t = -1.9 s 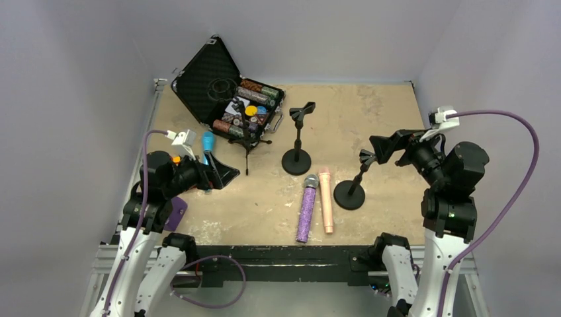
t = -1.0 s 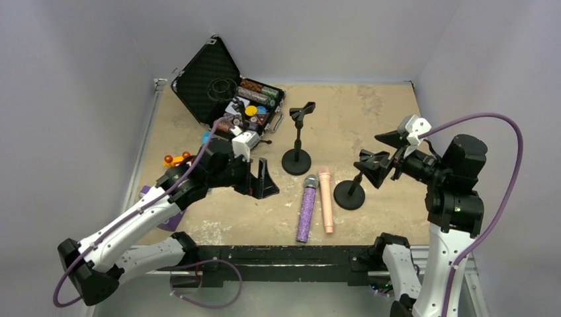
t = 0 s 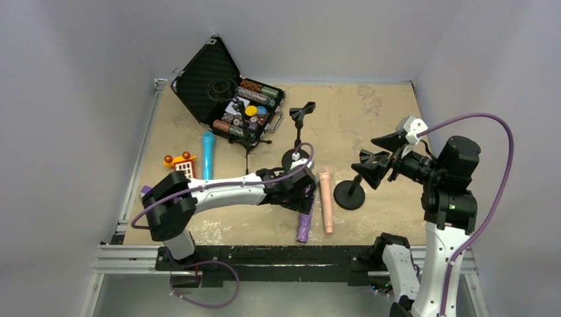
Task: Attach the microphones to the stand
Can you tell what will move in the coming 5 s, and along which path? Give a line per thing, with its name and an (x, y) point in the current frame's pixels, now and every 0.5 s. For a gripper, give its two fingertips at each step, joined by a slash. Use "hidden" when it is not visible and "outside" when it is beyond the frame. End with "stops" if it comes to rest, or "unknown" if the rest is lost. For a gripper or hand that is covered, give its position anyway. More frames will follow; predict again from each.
purple glitter microphone: (307, 208) (307, 208) (309, 208) (286, 204) (294, 167) (330, 129) (350, 120) (355, 115) (350, 97) (338, 86) (330, 85)
robot's left gripper: (289, 202)/(309, 209) (298, 207)/(315, 213) (304, 209)/(314, 213) (278, 208)/(288, 213) (284, 170)/(293, 178) (332, 121)/(342, 129) (353, 125)/(363, 133) (341, 125)/(355, 138) (279, 131)/(299, 153) (275, 127)/(293, 149) (289, 114)/(303, 133)
robot's right gripper: (353, 163)/(372, 140) (353, 163)/(372, 140) (353, 165)/(372, 142) (350, 170)/(367, 145) (348, 174)/(358, 147) (340, 164)/(344, 139) (333, 160)/(330, 144) (333, 158)/(331, 150) (336, 124)/(341, 115) (332, 114)/(336, 105) (323, 112)/(326, 103)

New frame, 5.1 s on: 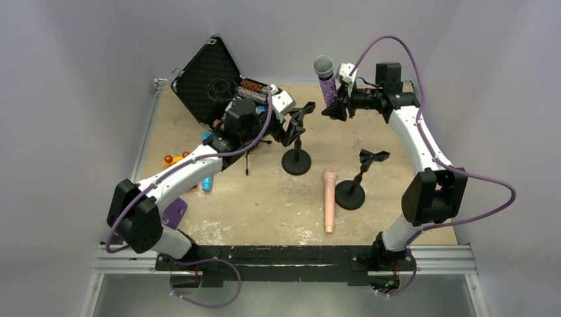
purple glitter microphone: (329, 86) (321, 90) (320, 90) (318, 91) (316, 96) (313, 104) (315, 108) (316, 111) (316, 111) (316, 110) (337, 96)
black round-base microphone stand: (298, 143) (298, 143) (298, 143) (298, 143) (299, 144) (300, 145) (301, 149) (301, 151) (301, 151) (301, 151) (321, 135)
robot's left gripper: (292, 111)/(305, 129) (295, 111)/(304, 123) (295, 112)/(304, 122) (294, 109)/(307, 125) (297, 115)/(301, 120) (298, 118)/(303, 124) (297, 116)/(307, 128) (290, 112)/(305, 129) (268, 121)/(285, 142) (247, 150)/(263, 169) (239, 158)/(256, 176)
robot's right gripper: (322, 112)/(325, 103) (316, 118)/(317, 108) (314, 118)/(315, 108) (312, 119)/(313, 110) (314, 118)/(314, 110) (306, 132)/(306, 123) (306, 135)/(305, 126) (312, 131)/(311, 110) (317, 132)/(312, 109) (312, 129)/(308, 113) (322, 110)/(323, 99)

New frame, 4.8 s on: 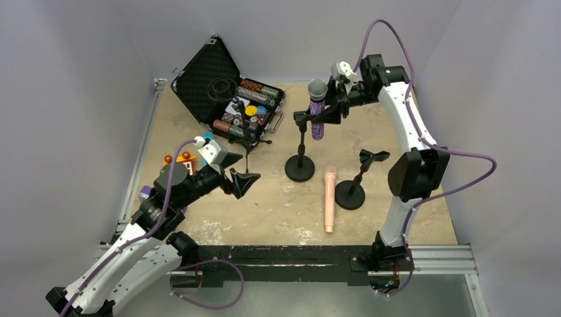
purple glitter microphone: (317, 108) (378, 73) (392, 66) (396, 69) (402, 76) stops
black round-base microphone stand: (302, 150) (362, 104) (375, 99) (377, 101) (381, 104) stops
robot's left gripper: (243, 156)/(259, 173) (233, 162)/(250, 178) (231, 163)/(250, 179) (231, 166)/(249, 182) (230, 167)/(248, 183) (227, 168)/(245, 183) (225, 164)/(245, 181) (224, 162)/(247, 175) (231, 144)/(256, 153) (234, 125)/(255, 128) (239, 114)/(253, 116)
robot's right gripper: (312, 120)/(310, 108) (371, 71)/(381, 64) (383, 71)/(395, 66) (384, 69)/(401, 63) (391, 59)/(418, 54) (403, 56)/(433, 57) (397, 63)/(427, 63) (369, 99)/(397, 83) (349, 141)/(364, 113) (345, 149)/(357, 120) (345, 150)/(355, 121)

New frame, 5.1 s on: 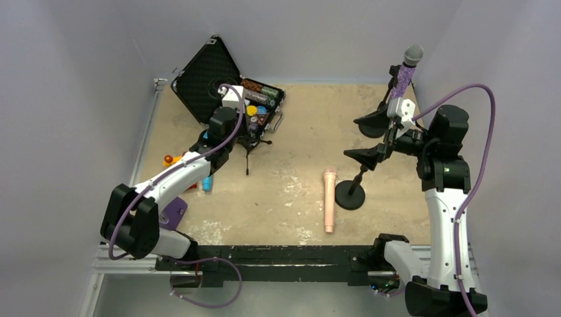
black tripod stand with ring mount: (242, 123) (263, 140) (280, 147) stops
blue microphone: (208, 161) (208, 161) (208, 161) (208, 161) (208, 161) (208, 161) (208, 161) (208, 161) (213, 160) (229, 172) (234, 180)
robot's left gripper: (245, 115)/(248, 116) (267, 133)/(269, 134) (288, 142)/(289, 142) (280, 145)/(296, 155) (256, 156)/(275, 170) (218, 156)/(243, 162) (208, 153)/(230, 150) (202, 161)/(222, 157) (210, 167)/(218, 165) (225, 178)/(234, 176) (229, 192)/(243, 189)

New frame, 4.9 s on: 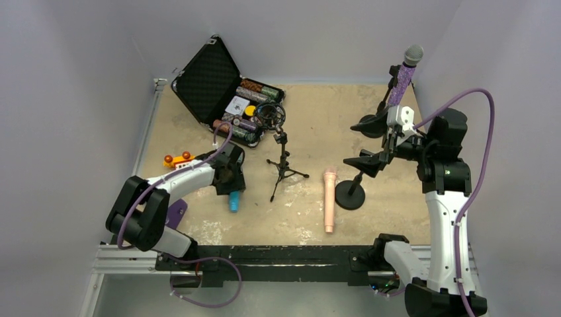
blue microphone: (234, 180) (231, 177) (225, 161) (225, 144) (235, 128) (270, 112) (299, 105) (315, 105) (316, 114) (313, 119) (311, 120)
robot's left gripper: (228, 193)/(242, 190) (230, 193)/(238, 191) (223, 176)/(232, 175) (230, 158)/(237, 162) (245, 142)/(250, 149) (279, 130)/(283, 138) (305, 120)/(310, 128) (322, 124)/(326, 131) (296, 102)/(306, 123) (314, 112)/(321, 129) (316, 109)/(321, 123)
robot's right gripper: (344, 159)/(351, 128) (344, 160)/(351, 129) (344, 163)/(351, 132) (342, 170)/(346, 137) (336, 178)/(335, 142) (324, 175)/(318, 141) (317, 164)/(310, 136) (310, 151)/(308, 145) (311, 160)/(308, 152) (311, 163)/(307, 155) (309, 164)/(306, 156)

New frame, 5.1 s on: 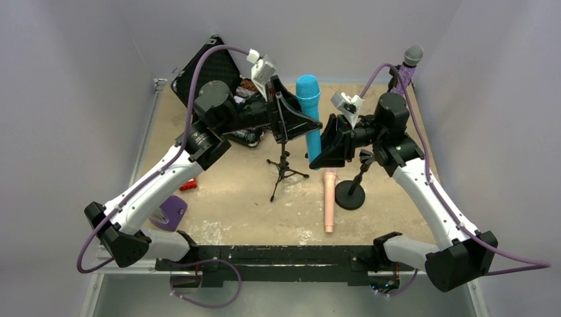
blue microphone: (311, 120) (300, 117) (258, 91) (262, 74) (264, 68) (269, 95) (267, 120) stops
robot's left gripper: (317, 110)/(322, 123) (308, 118)/(312, 127) (261, 85)/(270, 92) (266, 68)/(275, 73) (266, 61)/(275, 66) (270, 94)/(278, 99) (262, 100)/(279, 110) (240, 98)/(265, 110) (211, 122)/(238, 134) (226, 159)/(246, 175) (252, 166)/(266, 180)
robot's right gripper: (309, 164)/(305, 156) (312, 170)/(304, 146) (317, 168)/(315, 140) (317, 169)/(315, 141) (317, 168)/(315, 141) (317, 170)/(315, 142) (318, 172)/(315, 144) (318, 174)/(315, 145) (319, 177)/(316, 148) (322, 176)/(320, 145) (324, 177)/(323, 146)

